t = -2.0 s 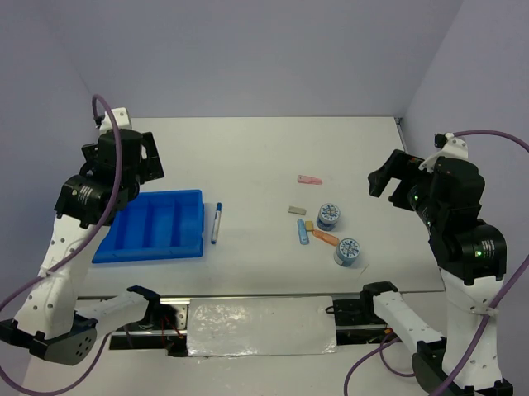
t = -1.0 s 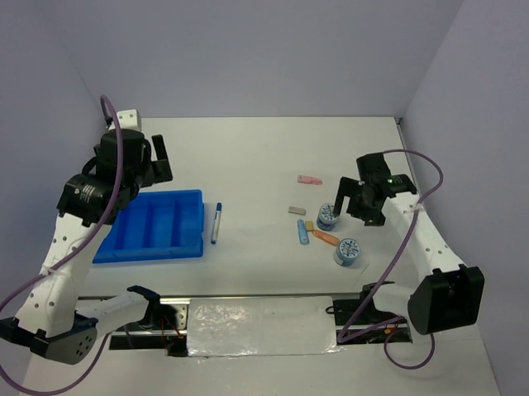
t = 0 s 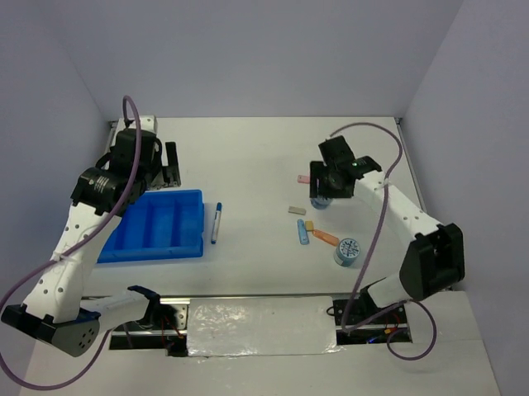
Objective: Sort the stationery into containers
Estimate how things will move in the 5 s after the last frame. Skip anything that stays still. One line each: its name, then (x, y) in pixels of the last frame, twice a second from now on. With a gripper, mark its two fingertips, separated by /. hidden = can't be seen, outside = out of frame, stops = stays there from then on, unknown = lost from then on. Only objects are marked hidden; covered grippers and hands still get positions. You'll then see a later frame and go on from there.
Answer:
round blue jar: (321, 196) (186, 193) (189, 196) (191, 200) (191, 207) (191, 212) stops
round blue jar: (347, 252) (347, 252) (347, 252) (347, 252) (347, 252) (347, 252) (347, 252) (347, 252) (348, 249) (277, 203) (175, 208)
robot's left gripper: (140, 176)/(174, 174) (124, 181)/(154, 163) (122, 184)/(152, 166) (121, 184)/(152, 167) (120, 186)/(151, 170) (119, 188)/(150, 172) (144, 202)/(176, 196) (151, 201)/(183, 199) (154, 200)/(185, 200) (149, 189)/(180, 183) (101, 182)/(132, 161)
robot's right gripper: (313, 196)/(333, 196) (181, 192)/(199, 189) (180, 198)/(199, 193) (182, 205)/(201, 199) (182, 210)/(202, 204) (183, 193)/(211, 186) (340, 223)/(369, 236) (335, 243)/(362, 258) (341, 242)/(361, 252) (271, 199)/(292, 203) (168, 209)/(188, 203)

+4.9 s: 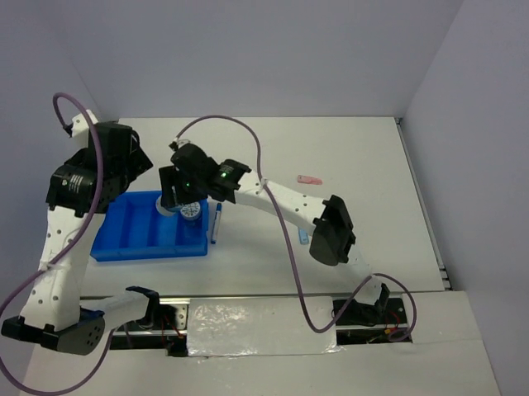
round blue jar: (169, 203) (191, 225) (190, 233) stops
white marker with blue cap: (217, 223) (217, 223) (217, 223) (217, 223) (217, 223) (219, 223) (233, 230) (210, 216) (159, 191) (168, 218) (165, 226)
robot's left gripper: (107, 180)/(138, 161) (95, 192)/(128, 173) (103, 188)/(137, 172) (115, 184)/(148, 171) (121, 189)/(155, 178) (123, 188)/(157, 178) (124, 188)/(158, 180) (128, 190)/(161, 179) (115, 183)/(147, 166) (112, 188)/(144, 172) (122, 184)/(155, 170)
robot's right gripper: (164, 202)/(184, 197) (185, 227)/(204, 219) (174, 224)/(201, 214) (224, 198)/(241, 201) (217, 218)/(232, 219) (215, 221)/(228, 222) (236, 228)/(237, 228) (202, 209)/(204, 209) (156, 192)/(159, 192) (164, 214)/(171, 215) (203, 166)/(217, 169)

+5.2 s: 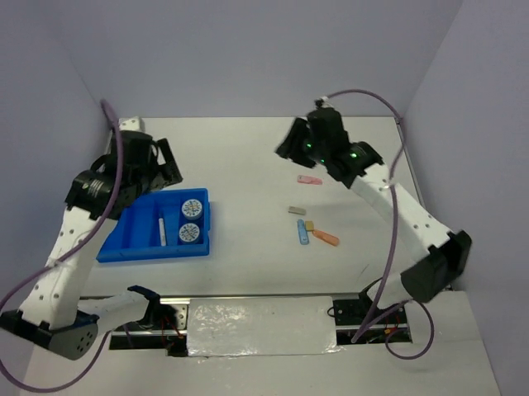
grey eraser: (297, 210) (297, 210) (297, 210) hidden hidden hidden (140, 205) (142, 228) stops
robot's left gripper: (146, 182)/(177, 172) (244, 190)/(272, 193) (279, 205)/(304, 207) (281, 211)/(305, 213) (283, 212)/(299, 214) (175, 163)/(192, 155) (133, 208)/(147, 197) (125, 216)/(147, 201) (144, 182)/(169, 168) (175, 181)/(203, 174) (172, 182)/(200, 177)
robot's right gripper: (276, 151)/(289, 156) (331, 214)/(349, 225) (331, 223)/(348, 232) (328, 225)/(346, 232) (328, 220)/(347, 225) (317, 216)/(335, 221) (308, 213)/(326, 217) (307, 213)/(325, 217) (314, 233)/(328, 236) (309, 224)/(321, 225) (306, 224)/(317, 225)

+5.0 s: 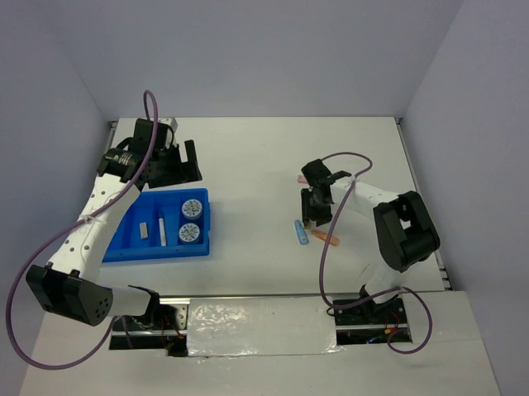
small yellow eraser: (308, 225) (306, 223) (290, 212) (234, 187) (216, 183) (230, 177) (230, 177) (229, 172) (229, 169) (171, 159) (138, 214)
robot's left gripper: (172, 182)/(200, 177) (171, 183)/(200, 179) (189, 180)/(215, 175) (188, 143)/(209, 135) (218, 168)/(228, 165) (222, 169)/(229, 168) (227, 168)/(230, 167) (229, 165)/(231, 164) (230, 161)/(231, 161) (162, 153)/(165, 151) (134, 209)/(138, 208)
robot's right gripper: (305, 224)/(317, 224) (303, 223)/(309, 224) (299, 203)/(302, 203) (226, 193)/(228, 193) (213, 185)/(213, 184) (228, 178)/(228, 178) (228, 177)/(227, 177) (227, 171)/(227, 170) (229, 168)/(228, 167) (258, 164)/(279, 168) (298, 205)/(323, 201)

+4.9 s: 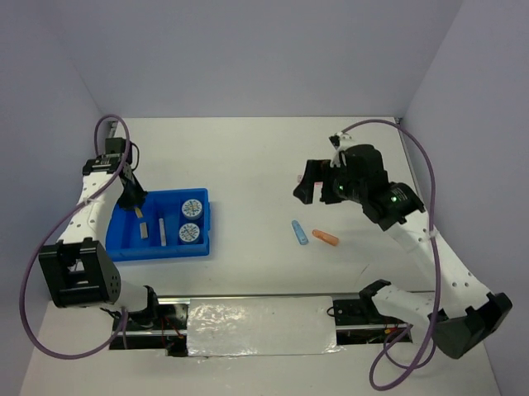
small yellow eraser: (138, 212) (137, 219) (146, 243) stops
light blue highlighter: (300, 233) (300, 233) (300, 233) (295, 233) (267, 217) (243, 195) (235, 191) (153, 203) hidden (110, 224) (121, 220)
robot's left gripper: (134, 208)/(137, 207) (129, 217)/(138, 213) (124, 216)/(145, 205) (138, 186)/(163, 173) (202, 201)/(221, 193) (227, 192)/(242, 182) (235, 188)/(235, 188) (157, 189)/(157, 188) (99, 227)/(99, 227) (92, 227)/(113, 217) (118, 201)/(145, 188)
robot's right gripper: (295, 191)/(321, 189) (300, 219)/(324, 213) (288, 238)/(306, 231) (290, 239)/(302, 235) (268, 232)/(274, 230) (237, 197)/(243, 194) (234, 198)/(240, 195) (259, 190)/(276, 187) (280, 204)/(297, 198) (287, 208)/(308, 203) (309, 232)/(331, 226)

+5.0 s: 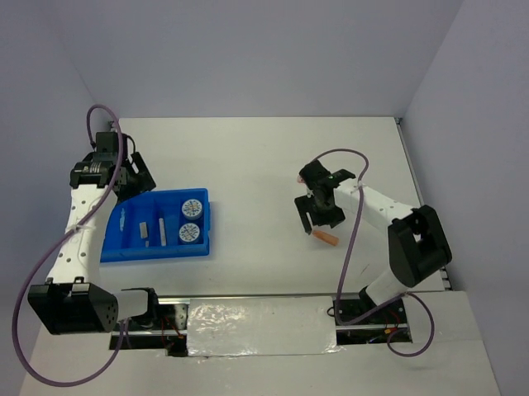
orange highlighter: (326, 238) (321, 239) (289, 230) (235, 201) (229, 197) (203, 189) (118, 214) (118, 218) (118, 220) hidden hidden
robot's left gripper: (119, 201)/(147, 189) (130, 204)/(159, 194) (175, 196)/(197, 185) (215, 189)/(229, 176) (226, 187)/(230, 183) (206, 175)/(210, 173) (109, 203)/(113, 202) (92, 207)/(108, 203) (104, 196)/(133, 186) (149, 215)/(179, 207) (150, 216)/(180, 208)
robot's right gripper: (310, 233)/(331, 226) (320, 240)/(327, 238) (282, 226)/(288, 225) (227, 200)/(232, 197) (223, 195)/(229, 192) (218, 197)/(242, 190) (279, 188)/(303, 183) (278, 195)/(302, 189) (285, 169)/(311, 169) (309, 168)/(329, 183) (307, 173)/(322, 191)

